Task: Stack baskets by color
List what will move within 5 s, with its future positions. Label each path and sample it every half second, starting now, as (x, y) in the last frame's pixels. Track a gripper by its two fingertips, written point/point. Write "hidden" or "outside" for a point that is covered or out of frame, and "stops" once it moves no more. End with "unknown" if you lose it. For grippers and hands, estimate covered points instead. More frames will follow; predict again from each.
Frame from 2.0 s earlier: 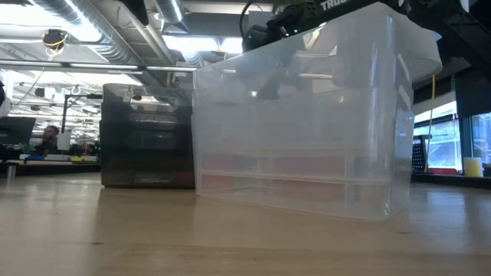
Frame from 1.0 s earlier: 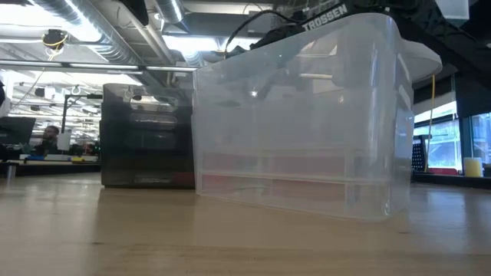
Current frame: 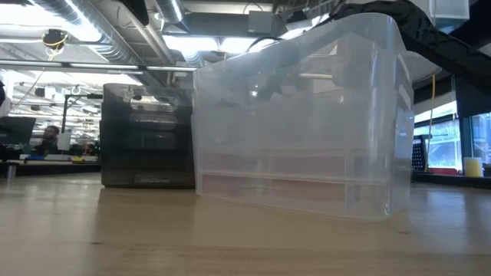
stack of pink baskets: (249, 143) (253, 143) (275, 143) (290, 142) (298, 142) (300, 142) (301, 142) stops
robot's right gripper: (221, 165)/(222, 163) (221, 164)/(222, 164) (236, 129)/(236, 129) (276, 117)/(276, 117) (287, 133)/(287, 133) (276, 122)/(276, 122) (270, 106)/(270, 106) (297, 98)/(297, 98) (289, 120)/(289, 120) (292, 138)/(294, 138) (280, 122)/(286, 124)

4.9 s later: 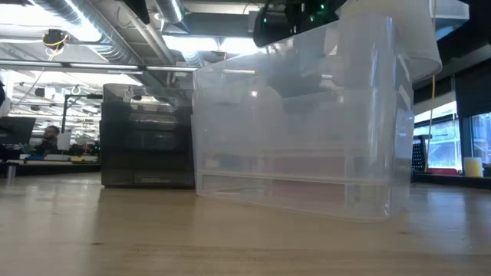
robot's left gripper: (150, 24)/(149, 21) outside (108, 2)/outside outside outside (110, 6)/outside (127, 28)/(121, 20) (130, 46)/(126, 42) (131, 55)/(129, 52) stops
robot's right gripper: (282, 132)/(288, 134) (282, 37)/(284, 42) outside outside outside/(417, 5) (419, 4)/(411, 12) (398, 25)/(393, 30) (382, 67)/(378, 71) (377, 72)/(374, 75) stops

